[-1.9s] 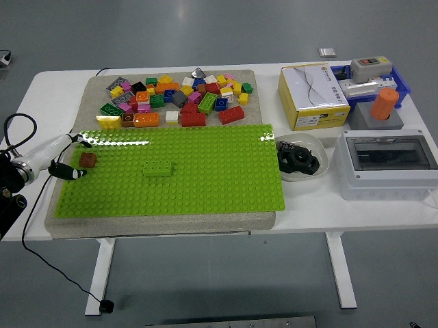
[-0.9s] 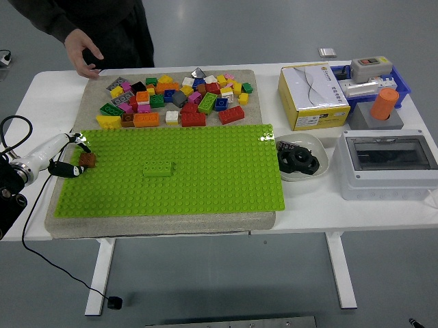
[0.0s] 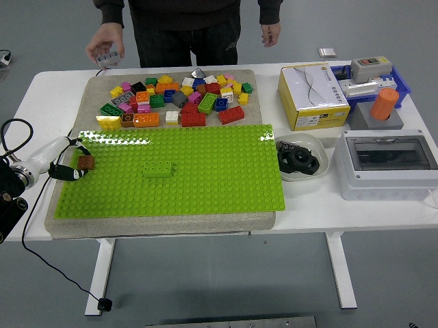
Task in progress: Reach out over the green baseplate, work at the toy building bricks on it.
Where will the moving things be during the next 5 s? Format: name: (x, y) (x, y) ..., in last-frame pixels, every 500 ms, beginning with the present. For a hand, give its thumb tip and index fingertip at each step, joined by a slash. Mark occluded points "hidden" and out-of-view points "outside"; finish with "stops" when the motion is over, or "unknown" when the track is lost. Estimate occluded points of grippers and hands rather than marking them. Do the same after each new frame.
gray rectangular brick: (108, 59) (102, 27) (106, 45) (110, 52) (112, 53) (112, 60) (112, 67) stops
white and black robot hand: (88, 171)/(90, 154) (88, 170)/(90, 154) (88, 170)/(89, 153) (86, 167)/(87, 151) (87, 171)/(86, 151) (93, 171)/(87, 149) (97, 171)/(88, 150) (96, 170)/(89, 152) (95, 167)/(88, 151) (95, 169)/(89, 152) (88, 169)/(89, 152)
human hand on the left: (123, 57)/(96, 64) (117, 28)/(91, 42) (119, 46)/(97, 59) (122, 53)/(102, 65) (125, 54)/(105, 67) (123, 62)/(105, 73) (121, 69)/(104, 80) stops
human hand on the right: (265, 42)/(268, 46) (245, 52)/(247, 56) (242, 48)/(243, 52) (242, 49)/(244, 53) (245, 50)/(246, 54) stops

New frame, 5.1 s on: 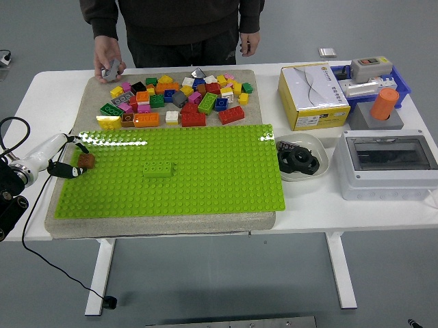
brown square brick: (86, 161) (87, 161) (87, 161) (87, 161) (87, 161) (87, 161) (87, 161) (88, 161) (88, 160) (88, 156) (86, 148)
gray rectangular brick: (112, 70) (112, 70) (112, 70) (109, 73) (100, 90) (98, 99) (101, 98) stops
white and black robot hand: (86, 169)/(88, 152) (87, 168)/(89, 153) (88, 169)/(90, 153) (87, 168)/(89, 152) (86, 168)/(88, 152) (87, 168)/(90, 151) (88, 169)/(90, 152) (88, 169)/(90, 152) (90, 168)/(90, 152) (90, 164)/(88, 149) (88, 155)/(86, 140)
human hand on the left: (120, 72)/(105, 82) (120, 72)/(105, 82) (120, 72)/(105, 82) (117, 74)/(104, 85) (107, 86)/(100, 101) (107, 96)/(99, 109) (107, 89)/(96, 105) (107, 89)/(96, 105) (108, 90)/(97, 105) (110, 90)/(98, 106) (113, 89)/(101, 105)
human hand on the right: (244, 53)/(244, 56) (243, 53)/(244, 56) (243, 53)/(244, 56) (242, 52)/(243, 55) (236, 46)/(237, 49) (209, 38)/(213, 40) (100, 156)/(96, 165) (91, 158)/(89, 167) (141, 108)/(141, 116) (218, 36)/(221, 38) (235, 39)/(235, 42)

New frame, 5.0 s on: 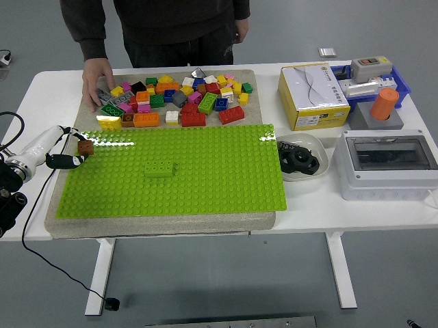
brown square brick: (86, 148) (132, 144) (158, 144) (155, 158) (158, 161) (163, 162) (164, 163) stops
gray rectangular brick: (102, 96) (89, 94) (66, 115) (68, 138) (85, 157) (88, 159) stops
white and black robot hand: (88, 155)/(86, 140) (133, 152)/(133, 136) (159, 153)/(159, 136) (156, 166)/(155, 150) (159, 169)/(158, 153) (164, 170)/(164, 154) (165, 171)/(166, 154) (166, 172)/(166, 156) stops
human hand on the left: (113, 89)/(101, 105) (96, 92)/(83, 101) (75, 111)/(60, 122) (75, 135)/(60, 146) (83, 114)/(66, 120) (67, 7)/(62, 9) outside outside outside outside outside
human hand on the right: (235, 39)/(235, 42) (236, 41)/(236, 44) (225, 33)/(226, 37) (217, 21)/(218, 24) (209, 27)/(211, 30) (198, 56)/(204, 59) (90, 61)/(96, 66) outside outside outside outside

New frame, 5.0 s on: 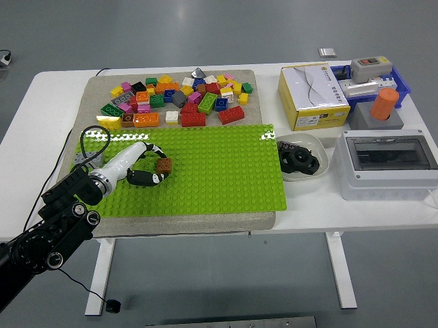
white and black robot hand: (168, 174)/(166, 158) (170, 176)/(166, 158) (172, 175)/(167, 158) (174, 173)/(168, 155) (166, 165)/(160, 144) (174, 160)/(162, 143) (176, 169)/(163, 156) (175, 172)/(162, 161) (174, 173)/(162, 163) (178, 174)/(166, 164) (180, 172)/(168, 163)

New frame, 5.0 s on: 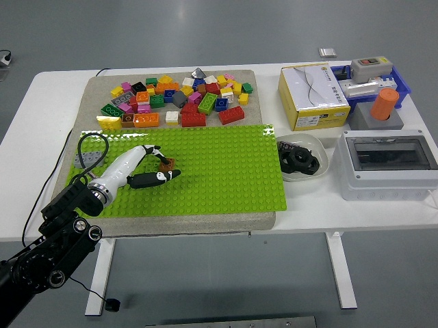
white and black robot hand: (180, 172)/(168, 163) (176, 172)/(165, 164) (178, 170)/(166, 162) (182, 152)/(170, 142) (165, 128)/(153, 115) (94, 135)/(86, 113) (66, 142)/(58, 120) (49, 143)/(34, 107) (34, 131)/(35, 121) (31, 132)/(32, 123) (22, 131)/(22, 119)

